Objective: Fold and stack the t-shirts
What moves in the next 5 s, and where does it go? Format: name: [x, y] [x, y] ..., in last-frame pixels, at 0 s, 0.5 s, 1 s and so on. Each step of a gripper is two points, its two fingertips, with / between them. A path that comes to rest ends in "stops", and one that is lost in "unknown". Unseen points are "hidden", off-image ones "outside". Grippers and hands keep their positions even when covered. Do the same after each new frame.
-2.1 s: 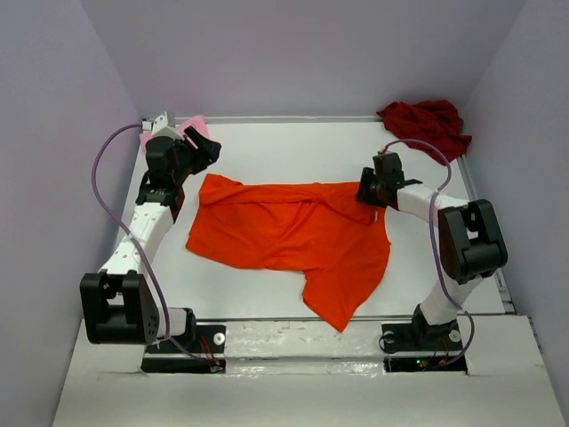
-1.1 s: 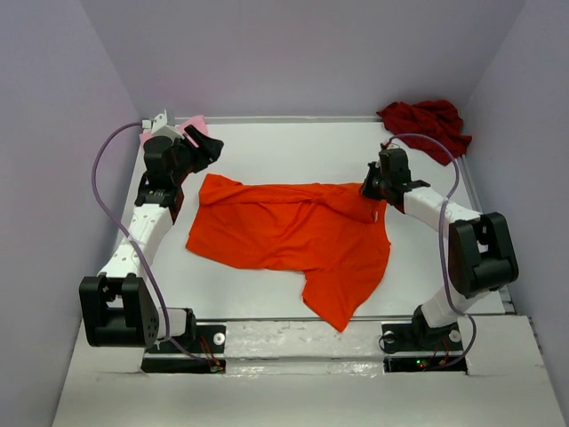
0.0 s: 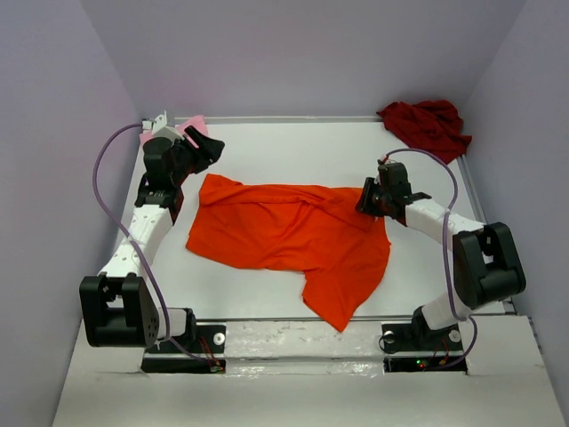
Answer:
robot's right gripper: [355, 207]/[362, 209] [356, 215]/[363, 216] [359, 219]/[359, 219] [359, 213]/[359, 213] [356, 232]/[356, 232] [350, 225]/[360, 227] [336, 208]/[345, 209] [330, 194]/[338, 195] [328, 198]/[336, 200] [328, 201]/[336, 202] [329, 208]/[329, 208]

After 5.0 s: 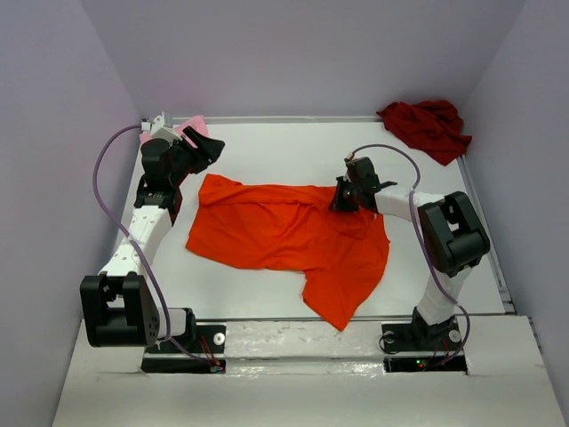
orange t-shirt: [300, 238] [300, 238] [299, 242] [299, 243] [299, 243] [299, 243] [299, 243] [300, 242] [304, 239] [307, 234] [309, 228]
robot's left gripper: [210, 149]/[222, 142] [210, 149]/[222, 142] [211, 149]/[223, 142] [211, 149]/[223, 142] [230, 173]/[242, 166] [225, 183]/[239, 176] [218, 191]/[232, 186] [216, 192]/[231, 186] [214, 193]/[228, 188] [212, 194]/[227, 188] [208, 193]/[222, 188]
robot's right gripper: [329, 208]/[329, 208] [328, 213]/[328, 213] [322, 238]/[323, 238] [314, 231]/[329, 230] [316, 196]/[332, 196] [334, 191]/[351, 193] [345, 202]/[360, 205] [358, 212]/[373, 216] [370, 205]/[384, 211] [378, 193]/[391, 199] [370, 168]/[383, 173]

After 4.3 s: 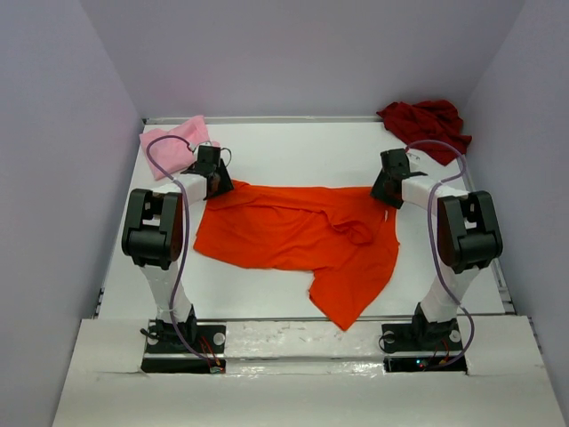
orange t-shirt: [307, 236] [308, 230] [310, 225] [311, 222] [311, 222] [311, 222] [311, 222] [311, 222] [311, 219] [315, 206] [325, 192]
robot's left gripper: [213, 193]/[227, 188] [210, 194]/[225, 188] [204, 193]/[218, 188] [199, 178]/[214, 172] [215, 184]/[230, 178] [231, 200]/[245, 195] [224, 168]/[240, 164] [215, 175]/[231, 171] [214, 171]/[230, 167] stops
robot's right gripper: [378, 197]/[392, 203] [374, 181]/[387, 187] [373, 158]/[386, 163] [369, 155]/[382, 159] [352, 177]/[366, 181] [345, 202]/[359, 204] [333, 181]/[346, 183] [304, 178]/[317, 179] [297, 186]/[310, 186] [309, 166]/[322, 167] [319, 153]/[331, 154]

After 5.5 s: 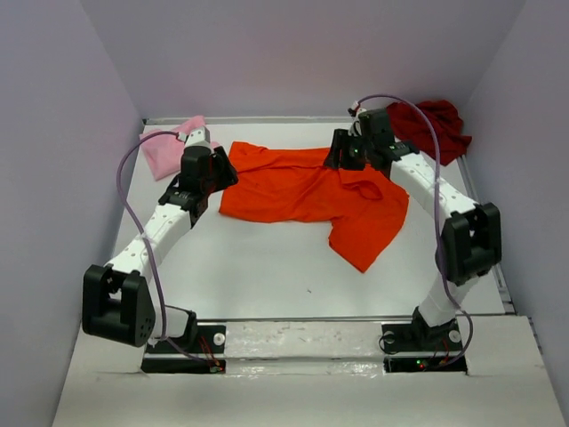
robot's left gripper: [220, 175]/[235, 171] [225, 178]/[239, 173] [223, 178]/[238, 173] [222, 179]/[236, 174] [220, 180]/[235, 174] [218, 183]/[233, 178] [221, 211]/[234, 205] [212, 217]/[226, 211] [215, 217]/[220, 215] [213, 214]/[222, 209] [217, 211]/[223, 207]
robot's right gripper: [324, 165]/[337, 166] [347, 241]/[360, 244] [359, 245]/[372, 250] [359, 259]/[372, 264] [352, 264]/[365, 268] [354, 267]/[354, 267] [353, 262]/[353, 262] [354, 261]/[354, 261] stops

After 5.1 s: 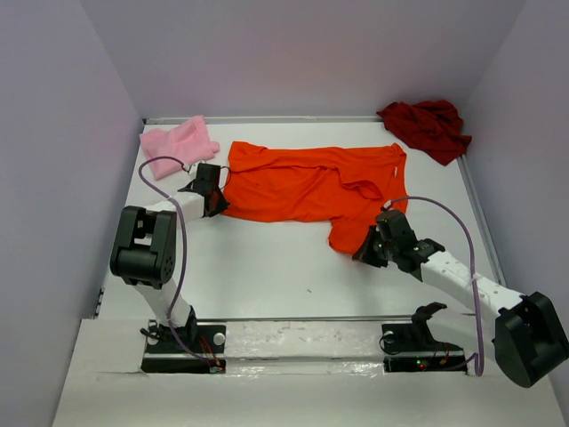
orange t-shirt: [325, 190] [322, 192] [318, 193] [315, 195] [315, 193] [317, 189] stops
robot's left gripper: [219, 209]/[222, 208] [222, 212]/[222, 212] [214, 205]/[214, 205] [208, 208]/[208, 208] [207, 202]/[207, 202] [206, 201]/[206, 201] [212, 190]/[212, 190] [214, 172]/[214, 172] [193, 177]/[209, 166] [202, 160]/[219, 149] [209, 159]/[225, 149]
robot's right gripper: [353, 257]/[353, 257] [353, 256]/[353, 256] [364, 248]/[364, 248] [383, 227]/[383, 227] [383, 208]/[383, 208] [389, 187]/[389, 187] [389, 178]/[389, 178] [396, 171]/[396, 171] [383, 163]/[400, 167] [368, 165]/[386, 169] [355, 185]/[365, 187]

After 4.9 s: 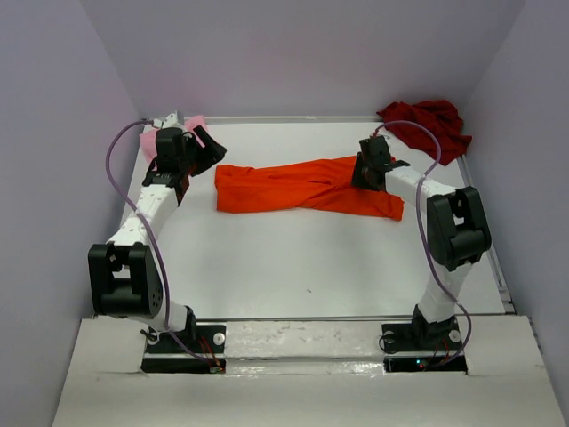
orange t-shirt: [314, 187] [314, 187] [314, 187] [314, 187] [314, 187] [314, 187] [314, 187] [311, 189] [307, 193] [305, 197] [309, 205]
robot's left gripper: [209, 159]/[225, 149] [210, 158]/[226, 149] [212, 158]/[228, 149] [213, 158]/[229, 149] [216, 158]/[232, 149] [242, 181]/[257, 174] [246, 186]/[261, 180] [243, 189]/[259, 183] [243, 216]/[259, 209] [267, 238]/[283, 234] [286, 253]/[302, 250]
robot's right gripper: [356, 182]/[367, 184] [355, 186]/[361, 187] [357, 176]/[357, 176] [353, 166]/[353, 166] [349, 155]/[353, 155] [355, 169]/[367, 171] [359, 189]/[370, 191] [364, 181]/[374, 184] [351, 168]/[361, 170] [329, 157]/[338, 159] [318, 150]/[328, 152]

